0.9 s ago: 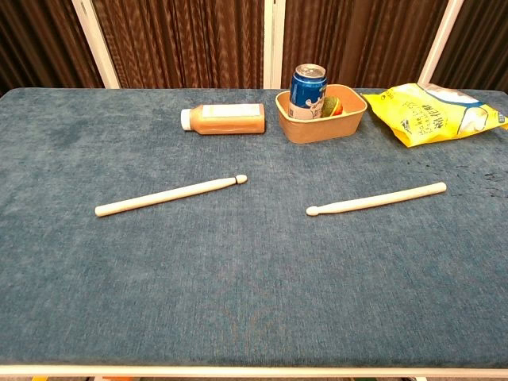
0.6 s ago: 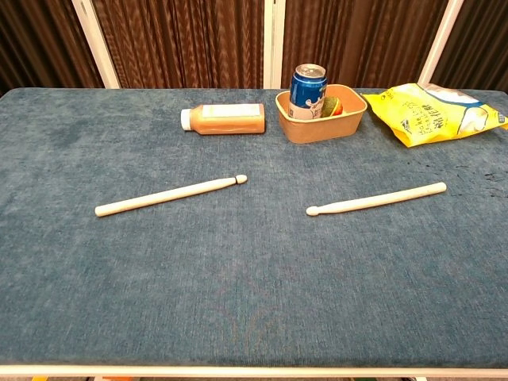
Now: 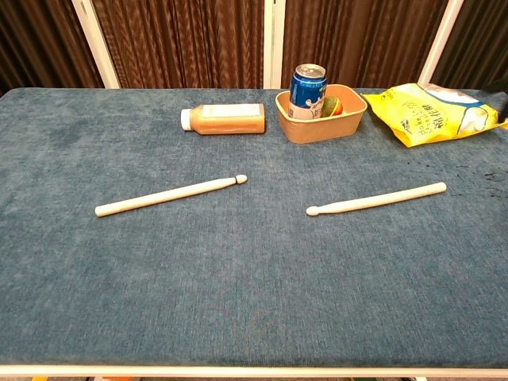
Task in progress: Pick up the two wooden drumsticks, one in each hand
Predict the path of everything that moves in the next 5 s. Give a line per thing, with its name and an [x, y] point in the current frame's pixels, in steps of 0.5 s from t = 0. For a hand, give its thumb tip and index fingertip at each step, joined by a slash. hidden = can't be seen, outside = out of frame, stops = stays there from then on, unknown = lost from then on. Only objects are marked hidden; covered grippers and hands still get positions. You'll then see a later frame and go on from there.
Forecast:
plain wooden drumstick: [378, 200] [378, 200] [378, 200] [376, 197] [402, 156] [471, 68] [477, 83] [478, 94] [479, 98] [480, 102] [482, 106]
left robot hand: outside outside outside outside outside [37, 176]/[55, 133] [101, 207]/[110, 181] [133, 210]/[131, 190] [136, 210]/[131, 195] [139, 208]/[131, 198] [138, 204]/[128, 197]
right robot hand: [506, 148]/[500, 122] [426, 194]/[403, 172] [419, 203]/[410, 190] [417, 198]/[410, 187] [443, 161]/[435, 148] outside outside outside outside outside outside

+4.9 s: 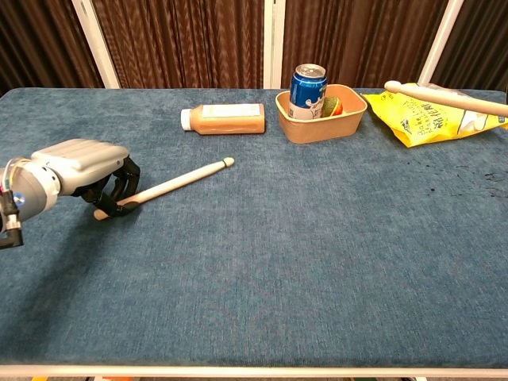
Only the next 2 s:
wooden drumstick with black ring: [164, 188] [167, 190] [167, 190] [174, 158] [232, 100]
plain wooden drumstick: [481, 106] [487, 108] [491, 107] [469, 113] [340, 120]
left robot hand: [138, 203]/[128, 197] [140, 206]/[130, 199] [141, 208]/[132, 200] [144, 181]/[136, 174] [186, 143]/[182, 133]
right robot hand: outside outside outside [506, 154]/[504, 129] [379, 182]/[379, 169]

